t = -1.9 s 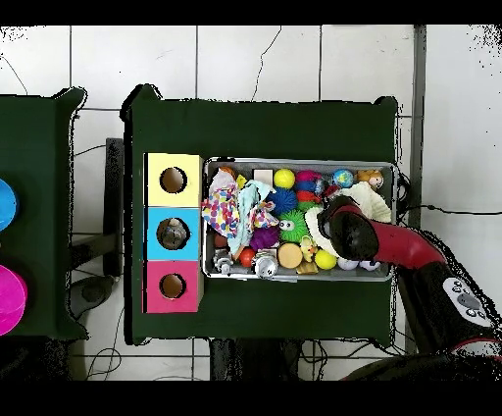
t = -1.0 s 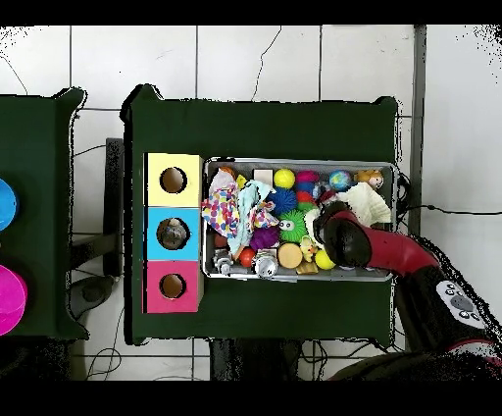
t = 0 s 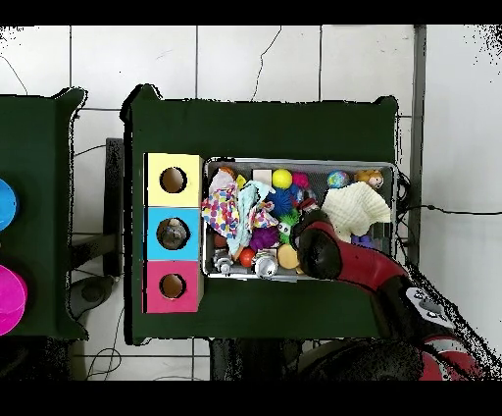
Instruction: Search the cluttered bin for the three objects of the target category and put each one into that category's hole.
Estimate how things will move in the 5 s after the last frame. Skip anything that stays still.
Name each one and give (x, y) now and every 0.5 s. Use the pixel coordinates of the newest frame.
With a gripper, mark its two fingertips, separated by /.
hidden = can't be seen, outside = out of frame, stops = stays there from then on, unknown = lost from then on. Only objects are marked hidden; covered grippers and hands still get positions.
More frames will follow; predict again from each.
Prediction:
clear plastic bottle: (304, 196) (304, 195) (303, 195) (303, 194) (300, 192) (300, 186) (308, 183) (319, 181) stops
gripper: (311, 197)/(318, 207) (311, 195)/(318, 206) (309, 195)/(316, 206) (308, 195)/(315, 206) (302, 189)/(310, 200) (298, 183)/(307, 194) (302, 183)/(311, 194) (318, 188)/(325, 200) (319, 194)/(326, 205) (293, 199)/(301, 209) (291, 195)/(300, 205)

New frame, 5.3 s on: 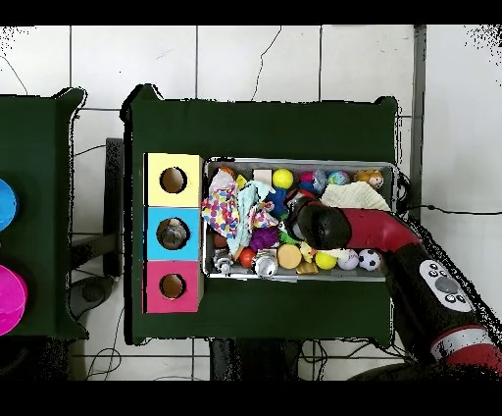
clear plastic bottle: (318, 181) (319, 181) (320, 181) (320, 181) (319, 181) (320, 181) (321, 181) (325, 180) (333, 179) (336, 179) (332, 180)
blue globe ball: (338, 180) (338, 180) (338, 180) (338, 180) (338, 180) (341, 180) (343, 180) (349, 179) (354, 177) stops
gripper: (292, 196)/(302, 205) (301, 185)/(313, 194) (313, 175)/(325, 184) (317, 177)/(329, 185) (312, 184)/(325, 191) (313, 186)/(326, 193) (314, 187)/(326, 194) (319, 186)/(331, 193) (327, 185)/(339, 192) (331, 184)/(343, 192) (337, 180)/(349, 187)

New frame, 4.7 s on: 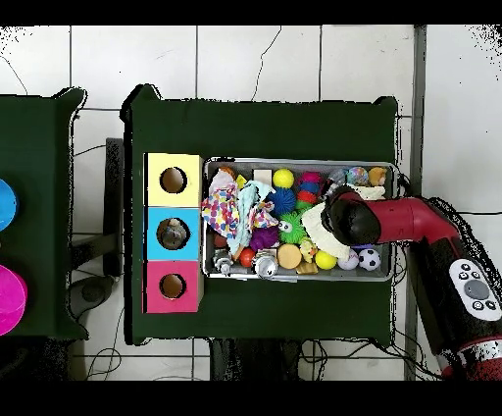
clear plastic bottle: (337, 179) (329, 181) (329, 181) (327, 181) (329, 181) (327, 181) (326, 181) (326, 181) (326, 181) (329, 180) (333, 179)
gripper: (333, 183)/(345, 191) (340, 178)/(352, 186) (340, 178)/(352, 186) (333, 180)/(346, 187) (323, 177)/(335, 183) (307, 175)/(320, 181) (304, 184)/(317, 189) (315, 189)/(329, 195) (321, 187)/(334, 193) stops

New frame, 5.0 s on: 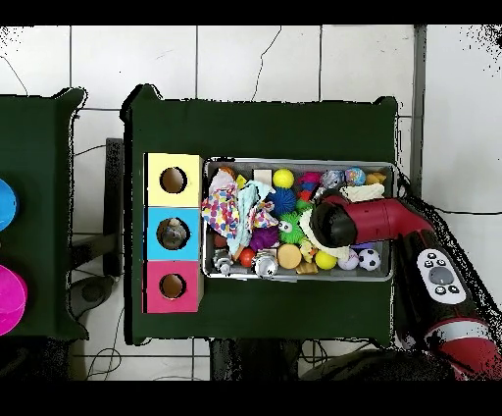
clear plastic bottle: (333, 179) (332, 179) (327, 178) (321, 177) (319, 177) (318, 176) (327, 179) stops
gripper: (325, 187)/(337, 193) (324, 186)/(336, 192) (321, 185)/(333, 191) (311, 182)/(323, 189) (310, 182)/(322, 188) (307, 181)/(319, 189) (302, 180)/(315, 188) (302, 182)/(314, 190) (306, 188)/(319, 195) (322, 188)/(335, 195) (339, 176)/(352, 184)

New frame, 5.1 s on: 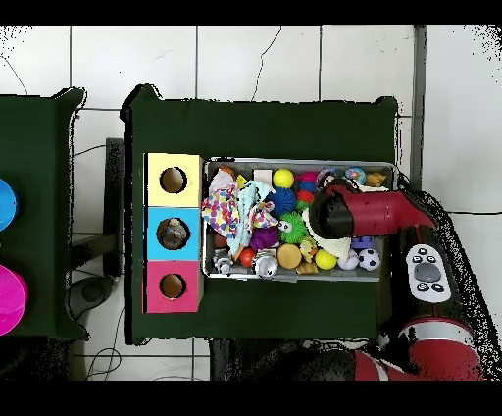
clear plastic bottle: (328, 179) (330, 179) (330, 179) (330, 179) (329, 179) (329, 179) (330, 179) (334, 178) (341, 177) (344, 177) (346, 178)
gripper: (340, 176)/(352, 183) (331, 173)/(344, 180) (327, 171)/(340, 178) (331, 175)/(344, 182) (318, 181)/(331, 188) (311, 182)/(324, 189) (309, 186)/(322, 192) (314, 185)/(326, 192) (320, 177)/(333, 184) (323, 174)/(335, 181) (324, 174)/(337, 182)

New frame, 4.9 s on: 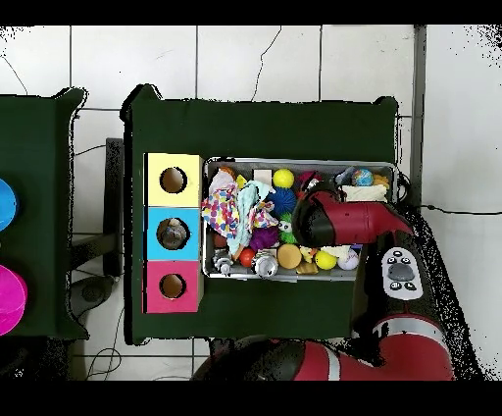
gripper: (324, 174)/(337, 182) (334, 179)/(347, 187) (338, 181)/(351, 189) (343, 182)/(355, 191) (334, 185)/(347, 194) (336, 194)/(348, 203) (344, 203)/(356, 212) (340, 201)/(351, 210) (336, 197)/(348, 206) (335, 192)/(346, 201) (331, 185)/(342, 195)

